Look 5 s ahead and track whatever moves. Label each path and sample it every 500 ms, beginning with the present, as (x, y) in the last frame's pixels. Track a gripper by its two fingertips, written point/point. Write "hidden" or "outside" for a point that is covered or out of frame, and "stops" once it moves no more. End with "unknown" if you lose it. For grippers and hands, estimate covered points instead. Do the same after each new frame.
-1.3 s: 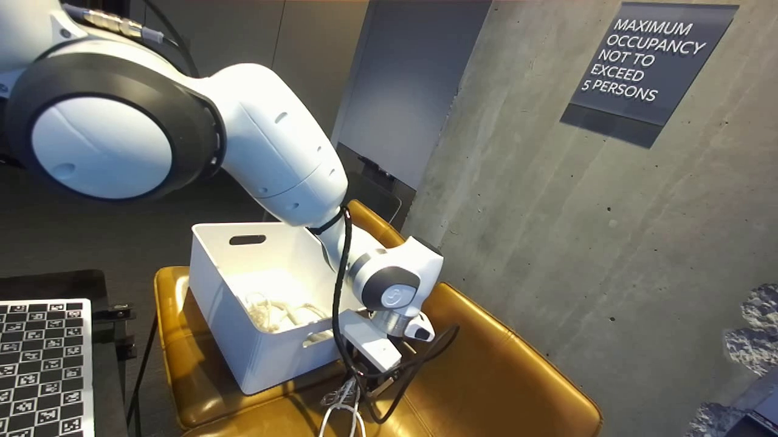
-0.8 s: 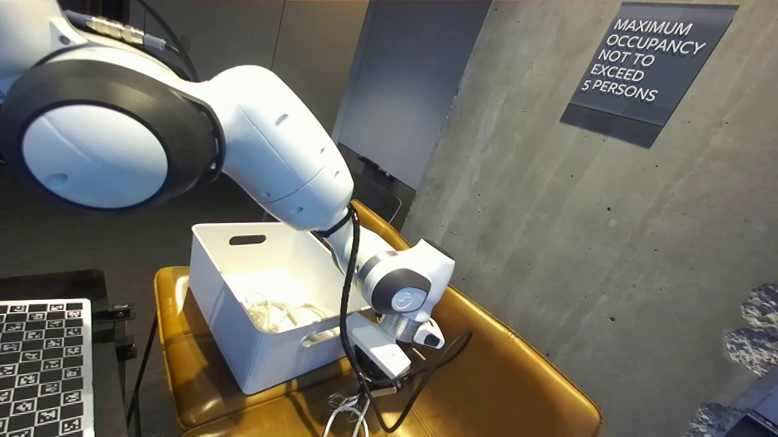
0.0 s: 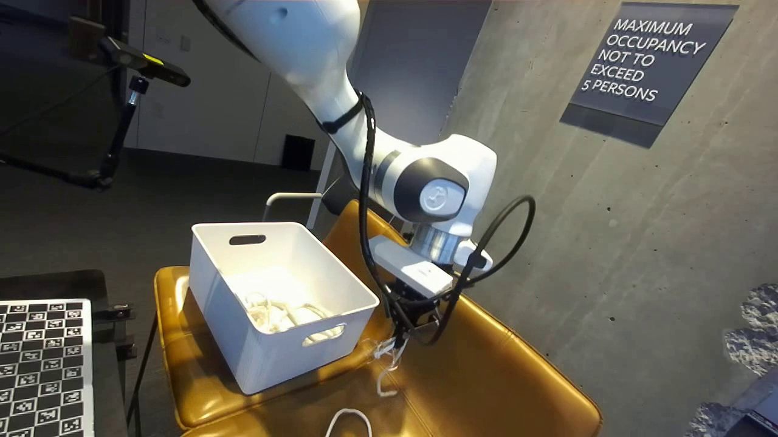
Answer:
short frayed white rope: (388, 363) (391, 291) (344, 182) (301, 200) (288, 281) (283, 314) (283, 314) (283, 314) hidden hidden hidden
gripper: (398, 346)/(397, 345) (408, 256)/(406, 255) (356, 148)/(354, 147) (307, 170)/(305, 169) (309, 216)/(289, 204) (340, 339)/(301, 300) outside/(331, 395) outside/(325, 424) outside outside outside

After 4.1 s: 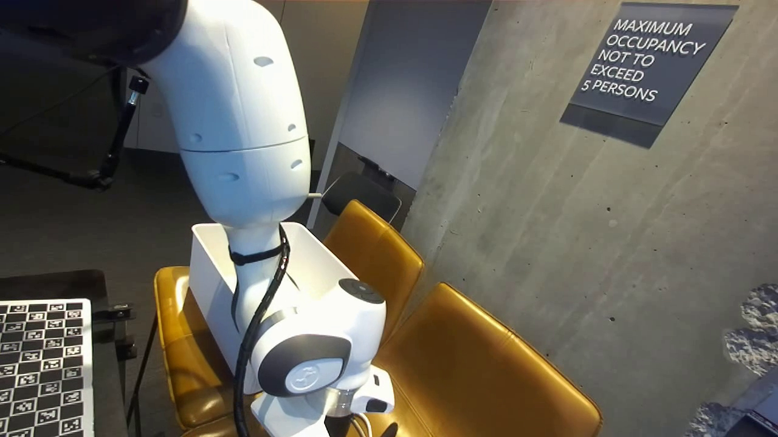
long white cord: (349, 426) hidden hidden hidden hidden (359, 342) (343, 235) (330, 175) (326, 208) (322, 242) (313, 271)
gripper: outside outside outside outside (380, 428)/(380, 428) (405, 291)/(405, 291) (389, 144)/(389, 144) (368, 95)/(368, 95) (365, 176)/(365, 176) (342, 209)/(342, 209) (343, 221)/(336, 219)

